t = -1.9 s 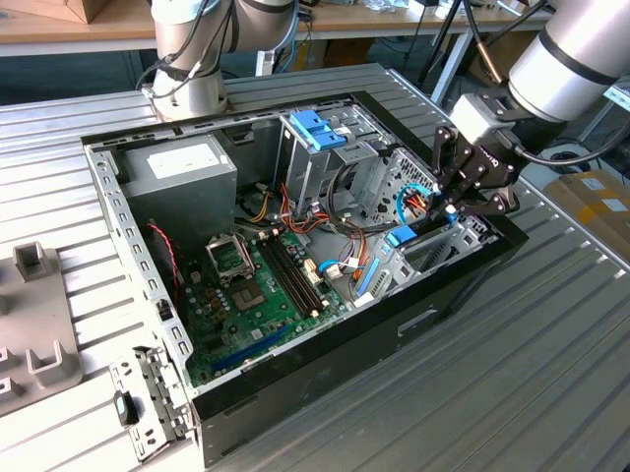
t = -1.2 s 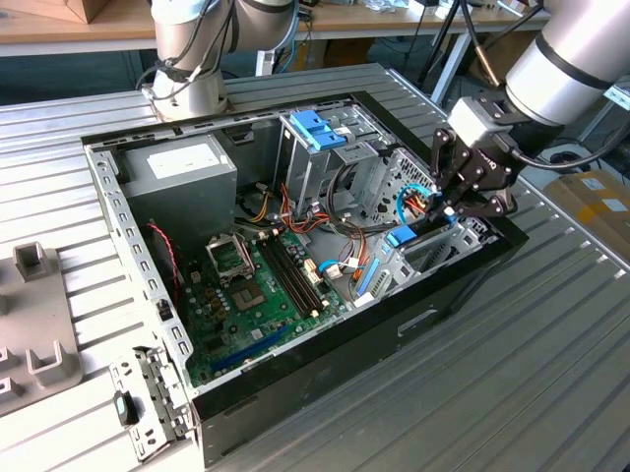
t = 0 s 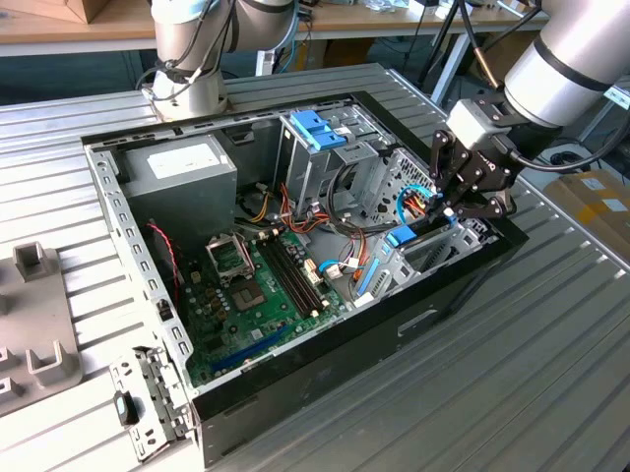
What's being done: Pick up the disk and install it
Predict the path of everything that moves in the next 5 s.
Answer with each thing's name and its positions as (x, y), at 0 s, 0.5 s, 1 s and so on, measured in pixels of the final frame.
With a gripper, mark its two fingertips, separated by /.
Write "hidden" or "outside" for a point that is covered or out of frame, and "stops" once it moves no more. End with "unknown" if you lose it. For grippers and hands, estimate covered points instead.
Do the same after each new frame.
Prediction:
gripper: (434, 212)/(437, 217) (431, 208)/(440, 221) (430, 206)/(441, 222) (431, 204)/(443, 221) (434, 200)/(446, 216) (435, 198)/(447, 215) (435, 198)/(447, 214) (435, 198)/(447, 214) (441, 203)/(444, 208) (444, 205)/(444, 205) (447, 204)/(447, 204)

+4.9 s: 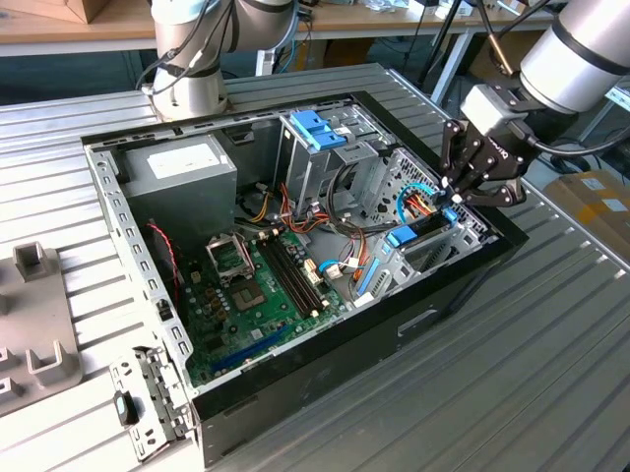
gripper: (446, 204)/(446, 204) (450, 202)/(450, 202) (454, 201)/(454, 201) (456, 200)/(456, 200) (456, 200)/(456, 200) (456, 200)/(456, 200) (457, 199)/(457, 199) (459, 195)/(459, 195) (462, 191)/(462, 192) stops

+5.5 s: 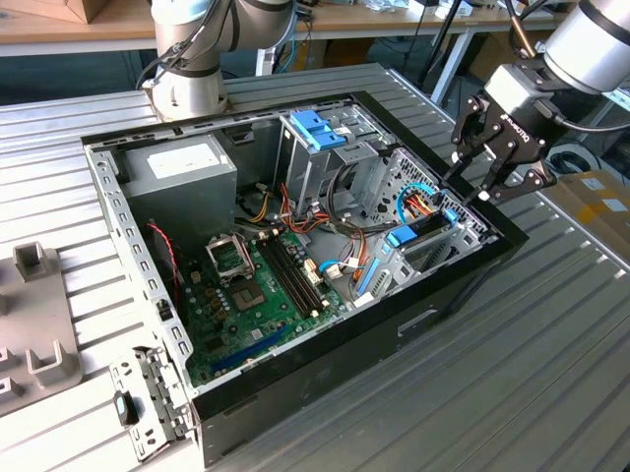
gripper: (455, 181)/(470, 200) (454, 179)/(471, 202) (454, 179)/(471, 202) (452, 179)/(469, 201) (450, 178)/(467, 200) (446, 179)/(463, 202) (443, 180)/(460, 203) (439, 181)/(456, 205) stops

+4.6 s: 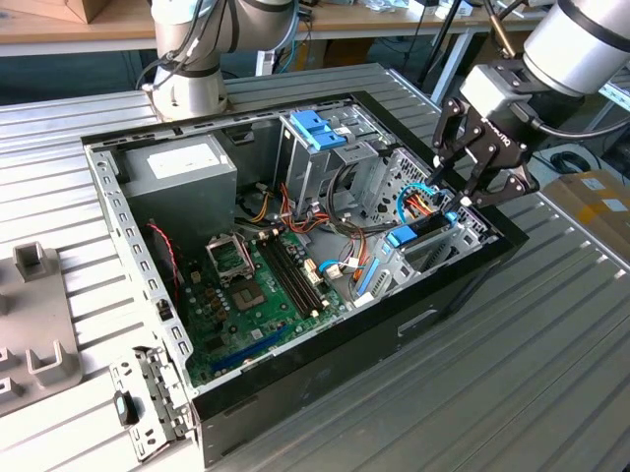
gripper: (437, 184)/(454, 208) (437, 185)/(454, 208) (441, 192)/(449, 203) (444, 196)/(447, 199) (444, 196)/(447, 200) (444, 196)/(447, 200) (444, 197)/(447, 200) (443, 197)/(446, 201) (442, 198)/(445, 202) stops

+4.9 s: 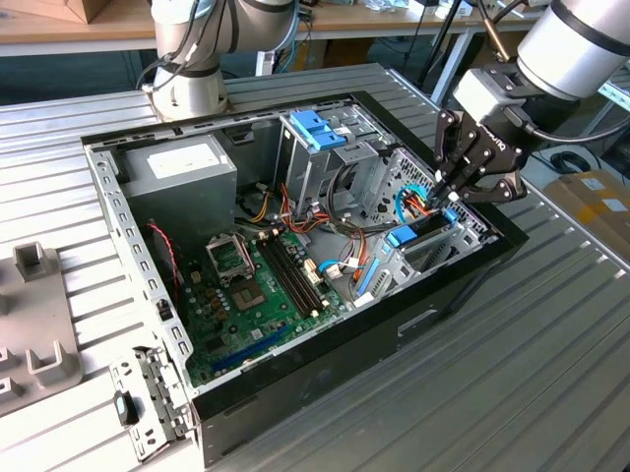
gripper: (439, 200)/(442, 204) (437, 202)/(440, 206) (436, 204)/(439, 208) (435, 206)/(438, 210) (435, 208)/(437, 212) (434, 210)/(436, 214) stops

